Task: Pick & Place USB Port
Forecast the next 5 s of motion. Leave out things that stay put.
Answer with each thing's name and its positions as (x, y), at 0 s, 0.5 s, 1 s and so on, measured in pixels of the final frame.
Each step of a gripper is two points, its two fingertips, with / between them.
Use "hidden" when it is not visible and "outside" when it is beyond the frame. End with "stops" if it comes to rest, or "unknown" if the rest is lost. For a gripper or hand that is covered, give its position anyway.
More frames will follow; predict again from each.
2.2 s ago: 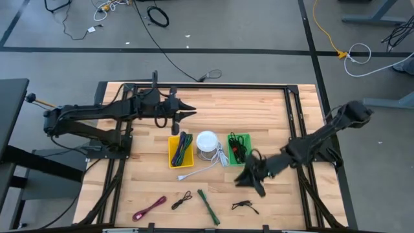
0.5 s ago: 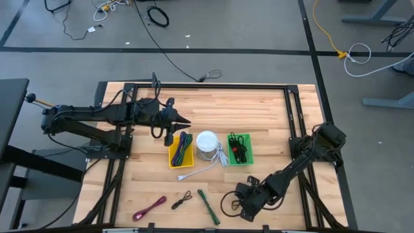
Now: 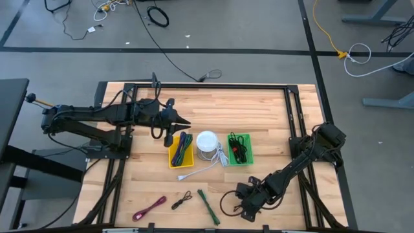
black usb cable: (245, 208) (246, 208) (246, 208) (246, 208) (246, 209) (244, 209) hidden hidden hidden hidden (239, 151)
robot's right gripper: (242, 205)/(243, 200) (243, 206)/(244, 202) (242, 208)/(243, 204) (241, 208)/(242, 204) (240, 210)/(241, 205) (237, 210)/(237, 209) (232, 186)/(232, 186) (229, 145)/(229, 145) (237, 139)/(237, 139) (234, 140)/(237, 137) (225, 148)/(228, 143)

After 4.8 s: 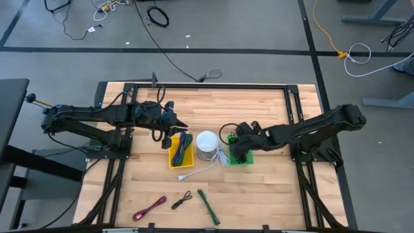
green cable bundle: (208, 207) (208, 207) (208, 207) (208, 207) (208, 207) (208, 206) (206, 203) (211, 175) (210, 147) (205, 141) (202, 139)
robot's left gripper: (188, 127)/(188, 130) (186, 122)/(186, 125) (186, 122)/(187, 125) (186, 122)/(187, 125) (186, 123)/(186, 126) (185, 123)/(186, 126) (185, 123)/(186, 126) (188, 126)/(189, 129) (196, 126)/(195, 129) (205, 137)/(202, 144) (204, 135)/(199, 146)
robot's right gripper: (231, 139)/(235, 134) (219, 177)/(221, 171) (217, 207)/(218, 201) (213, 212)/(215, 206) (211, 213)/(213, 207) (211, 212)/(213, 208) (210, 209)/(210, 209) (214, 182)/(214, 182) (218, 150)/(218, 150) (211, 144)/(211, 144) (208, 142)/(208, 142)

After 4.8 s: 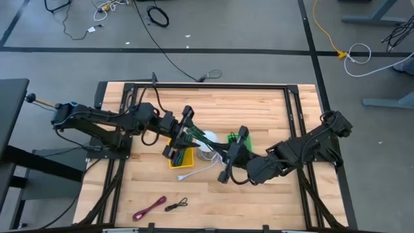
green cable bundle: (204, 140) (200, 137) (198, 131) (190, 126) (177, 134) (181, 150) (181, 152) (181, 153) stops
robot's left gripper: (205, 135)/(200, 146) (204, 133)/(200, 143) (205, 133)/(204, 134) (199, 118)/(199, 119) (180, 130)/(180, 131) (183, 145)/(184, 146) (184, 147)/(184, 148) (184, 149)/(185, 150) (179, 144)/(181, 147) (176, 146)/(178, 149) (156, 184)/(157, 188)
robot's right gripper: (210, 143)/(210, 143) (205, 140)/(205, 140) (204, 144)/(205, 141) (217, 145)/(220, 139) (224, 144)/(227, 140) stops

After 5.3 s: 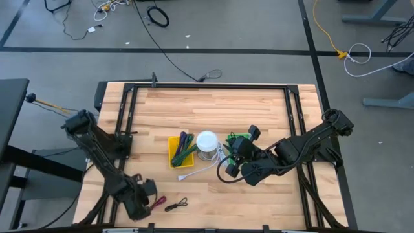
maroon cable bundle: (149, 208) (151, 209) (153, 203) (154, 197) (157, 188) (164, 164) (168, 151) (171, 146) (175, 142) stops
robot's left gripper: (147, 198)/(148, 202) (149, 205)/(150, 209) (150, 210)/(151, 214) (151, 208)/(151, 209) (156, 190)/(156, 191) (168, 162)/(168, 163) (170, 149)/(170, 150) (172, 142)/(172, 143) (176, 140)/(177, 140) (177, 142)/(178, 143) (178, 142)/(180, 143)

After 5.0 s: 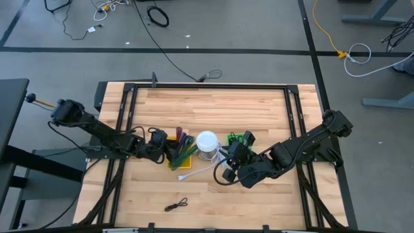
small black looped cable: (177, 205) (177, 205) (177, 205) (177, 205) (176, 204) (176, 204) (179, 202) (182, 195) (186, 178) (191, 163) (194, 162)
robot's left gripper: (178, 142)/(180, 143) (178, 141)/(181, 143) (183, 149)/(184, 152) (173, 195)/(172, 198) (172, 208)/(172, 211) (172, 204)/(172, 208) (175, 203)/(175, 203) (178, 193)/(178, 193) (177, 161)/(177, 161) (190, 161)/(190, 161) (192, 162)/(192, 162)
robot's right gripper: (220, 151)/(222, 147) (220, 150)/(222, 147) (220, 150)/(222, 147) (219, 150)/(221, 147) (218, 151)/(220, 147) (218, 151)/(220, 147) (218, 151)/(220, 147) (218, 152)/(220, 148) (210, 162)/(211, 157) (201, 174)/(202, 168) (199, 172)/(200, 166)

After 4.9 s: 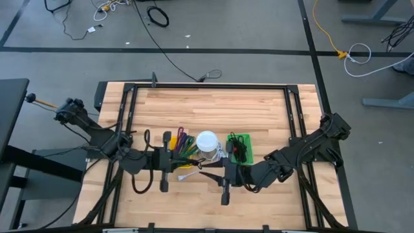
small black looped cable: (195, 162) (192, 162) (200, 157) (207, 152) (228, 143) (238, 149) (238, 152) stops
robot's left gripper: (192, 162)/(192, 162) (189, 161)/(189, 161) (195, 165)/(195, 165) (191, 157)/(191, 159) (179, 155)/(179, 157) (175, 157)/(175, 158) (175, 157)/(175, 158) (175, 157)/(175, 158) (175, 157)/(175, 158) (164, 146)/(165, 147) (153, 145)/(153, 145)
robot's right gripper: (199, 172)/(200, 167) (199, 172)/(200, 164) (199, 164)/(199, 161) (206, 153)/(206, 153) (228, 137)/(228, 137) (236, 141)/(236, 141) (238, 149)/(238, 149) (238, 151)/(239, 149) (241, 141)/(246, 137) (238, 145)/(242, 140) (255, 149)/(258, 146)

